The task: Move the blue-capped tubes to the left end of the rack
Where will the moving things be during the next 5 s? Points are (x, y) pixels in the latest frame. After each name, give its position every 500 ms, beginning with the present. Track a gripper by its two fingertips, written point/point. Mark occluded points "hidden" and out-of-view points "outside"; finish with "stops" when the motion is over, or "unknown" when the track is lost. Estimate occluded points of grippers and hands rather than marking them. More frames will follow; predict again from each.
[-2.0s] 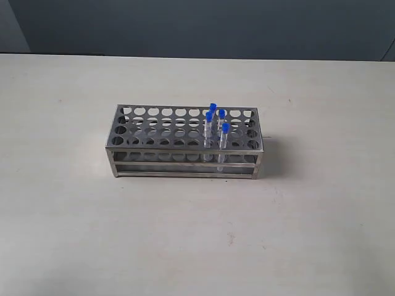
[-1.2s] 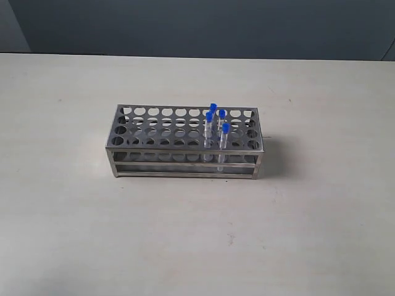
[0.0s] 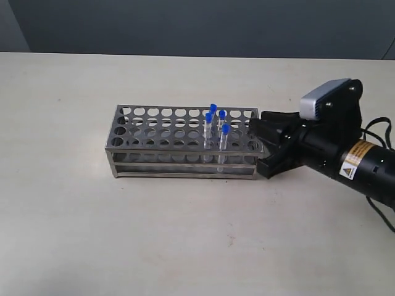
blue-capped clear tube: (223, 147) (223, 147) (222, 148) (219, 128) (197, 80) (132, 60) (124, 97) (129, 116) (129, 121) stops
blue-capped clear tube: (220, 133) (220, 133) (220, 133) (220, 133) (220, 133) (220, 133) (220, 133) (220, 133) (220, 133) (220, 133) (217, 122)
robot's right gripper: (250, 122)/(263, 114) (225, 131)/(245, 116) (211, 142)/(227, 129) (215, 135)/(221, 131) (187, 51)/(194, 45) (118, 43)/(126, 39) (112, 80)/(118, 76) (116, 106)/(132, 95) (174, 8)/outside (217, 105)/(234, 95) (218, 120)/(234, 111)

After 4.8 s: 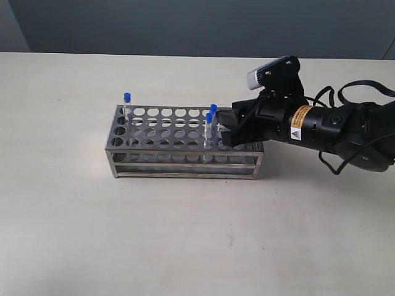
blue-capped clear tube: (220, 133) (213, 107) (206, 82) (199, 57) (124, 92) (121, 93) (120, 101) (120, 105) (120, 109) (121, 118) (123, 126)
robot's right gripper: (217, 116)/(233, 107) (214, 111)/(228, 104) (218, 108)/(224, 104) (193, 35)/(200, 30) (111, 73)/(118, 68) (105, 81)/(112, 76) (105, 86)/(112, 80) (111, 79)/(117, 73) (102, 91)/(109, 85) (108, 102)/(115, 96) (107, 115)/(120, 103)

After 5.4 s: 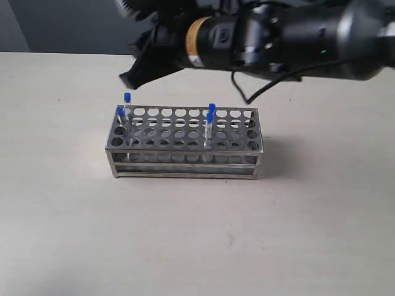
blue-capped clear tube: (207, 137) (207, 137) (207, 137) (208, 137) (208, 136) (211, 110) (157, 101) (119, 119) (120, 130) (120, 142) (120, 142)
robot's right gripper: (133, 50)/(148, 38) (203, 113)/(217, 105) (204, 133)/(216, 125) (200, 120)/(213, 113) (203, 124)/(209, 121) (207, 96)/(214, 92) (155, 56)/(162, 51) (106, 104)/(112, 97) (105, 120)/(112, 114) (100, 111)/(116, 96) (187, 75)/(202, 67)

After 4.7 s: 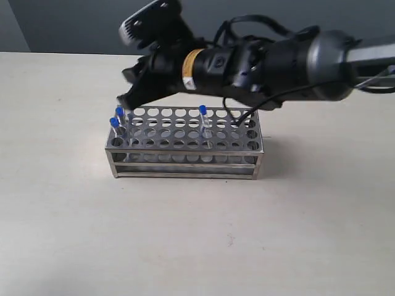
blue-capped clear tube: (206, 128) (206, 128) (206, 128) (206, 128) (206, 128) (207, 104) (176, 95) hidden hidden hidden hidden
robot's right gripper: (125, 77)/(141, 65) (190, 89)/(206, 80) (193, 99)/(214, 88) (188, 106)/(209, 94) (192, 117)/(199, 112) (191, 73)/(198, 68) (176, 65)/(183, 60) (108, 89)/(115, 83) (89, 109)/(96, 103) (89, 111)/(96, 105) (91, 108)/(98, 101)

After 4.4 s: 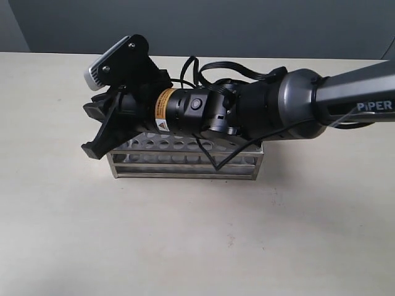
robot's right gripper: (88, 111)/(95, 104) (90, 109)/(96, 103) (95, 106)/(102, 100) (95, 109)/(105, 100) (115, 50)/(116, 49) outside outside outside outside outside outside

